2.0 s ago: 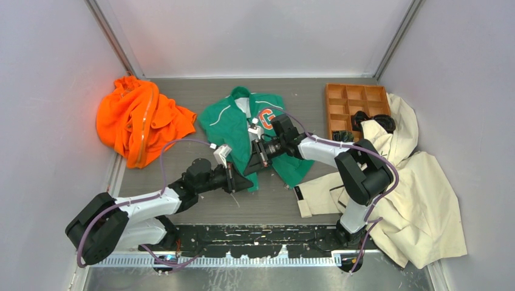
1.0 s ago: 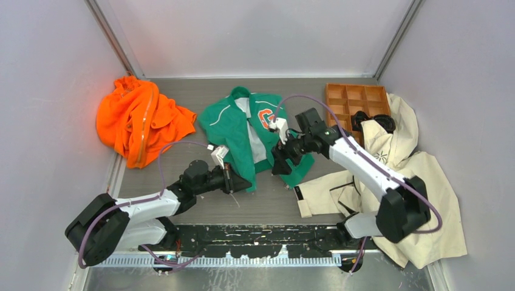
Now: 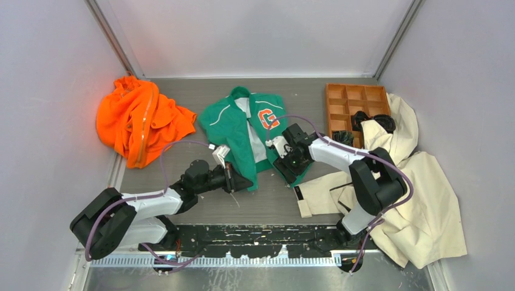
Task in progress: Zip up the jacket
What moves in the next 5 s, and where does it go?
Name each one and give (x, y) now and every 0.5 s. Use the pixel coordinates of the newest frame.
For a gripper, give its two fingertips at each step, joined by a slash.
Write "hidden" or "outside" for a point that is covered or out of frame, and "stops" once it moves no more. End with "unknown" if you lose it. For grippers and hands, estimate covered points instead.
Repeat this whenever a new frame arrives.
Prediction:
robot's left gripper: (252, 182)/(252, 182) (251, 182)/(252, 182) (251, 182)/(252, 182) (251, 181)/(252, 182) (252, 179)/(253, 180) (252, 168)/(253, 169) (254, 165)/(254, 166) (254, 168)/(254, 168) (256, 167)/(256, 167) stops
robot's right gripper: (289, 182)/(297, 173) (290, 177)/(292, 175) (289, 179)/(292, 175) (289, 178)/(289, 178) (282, 167)/(282, 166) (276, 172)/(276, 171) (275, 174)/(275, 173) (274, 169)/(273, 168) stops

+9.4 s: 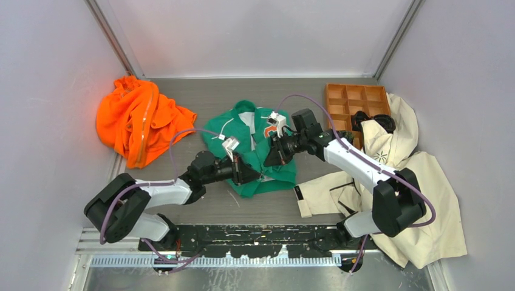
robot's left gripper: (261, 175)/(261, 175) (261, 171)/(262, 172) (267, 171)/(268, 171) (267, 175)/(267, 175) (266, 184)/(267, 184) (266, 189)/(267, 189) (266, 191)/(267, 191) stops
robot's right gripper: (265, 164)/(265, 163) (269, 160)/(269, 160) (273, 160)/(273, 159) (274, 162)/(274, 161) (273, 169)/(277, 167) (279, 175)/(283, 166) (278, 193)/(272, 178) (268, 189)/(264, 179) (268, 192)/(265, 183) (268, 192)/(265, 186) (268, 191)/(266, 188)

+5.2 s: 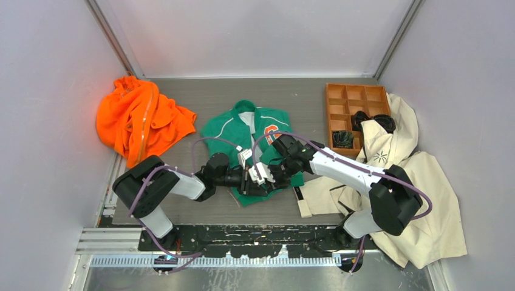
robot's right gripper: (268, 192)/(266, 188) (269, 195)/(266, 190) (268, 194)/(268, 194) (268, 192)/(268, 192) (267, 184)/(267, 184) (265, 179)/(265, 179) (263, 179)/(263, 179) (268, 173)/(268, 173) (264, 172)/(264, 172) (261, 175)/(261, 175) (261, 175)/(261, 175)

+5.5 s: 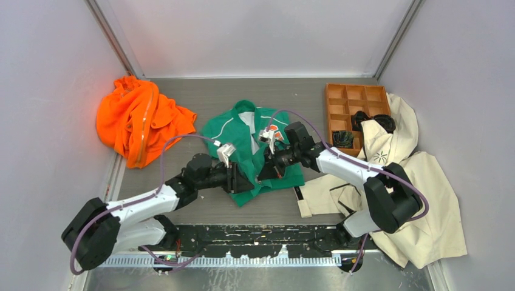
robot's left gripper: (250, 184)/(254, 186) (244, 187)/(248, 191) (241, 191)/(250, 193) (249, 189)/(257, 190) (255, 187)/(255, 187) (253, 185)/(254, 185) (254, 183)/(255, 183) (254, 182)/(254, 181) (252, 177)/(253, 177) (252, 178)/(253, 178) (254, 181)/(255, 181)

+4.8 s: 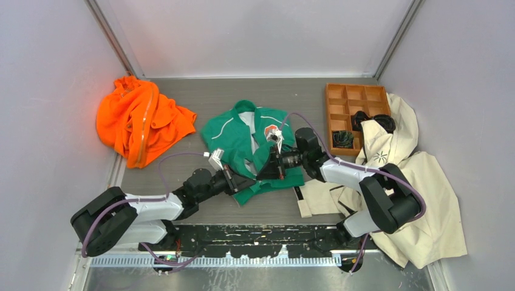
robot's left gripper: (253, 180)/(254, 180) (256, 184)/(256, 184) (256, 185)/(257, 185) (257, 186)/(257, 186) (257, 186)/(257, 186) (257, 187)/(258, 187) (258, 187)/(258, 187) (260, 185)/(260, 185) (263, 187)/(263, 187) (259, 182)/(261, 182) (236, 177)/(242, 180)

